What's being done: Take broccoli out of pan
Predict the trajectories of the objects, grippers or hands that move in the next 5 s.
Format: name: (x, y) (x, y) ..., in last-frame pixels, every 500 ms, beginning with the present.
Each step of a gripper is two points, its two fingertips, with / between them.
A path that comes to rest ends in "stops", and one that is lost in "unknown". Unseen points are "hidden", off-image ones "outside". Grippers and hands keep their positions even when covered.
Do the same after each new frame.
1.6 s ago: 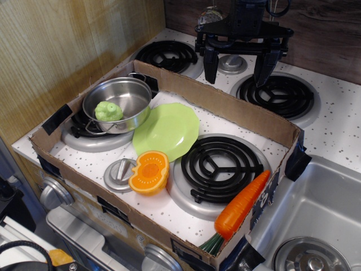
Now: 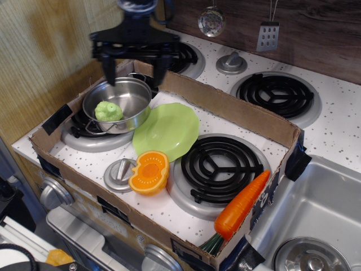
green toy broccoli: (109, 112) (109, 112) (109, 112) (109, 113) (108, 116) (107, 109) (131, 87) (180, 84) (207, 95) (234, 119) (239, 148)
small steel pan: (117, 106) (117, 106) (117, 106) (116, 106) (111, 109) stops
black robot gripper: (111, 85)/(157, 86) (98, 99)/(141, 97) (95, 108)/(137, 104) (91, 114)/(133, 110) (92, 125)/(133, 119) (94, 120)/(123, 117) (117, 101)/(147, 98) (163, 99)/(196, 96) (192, 110)/(223, 107) (219, 134)/(250, 129) (226, 163)/(256, 156)

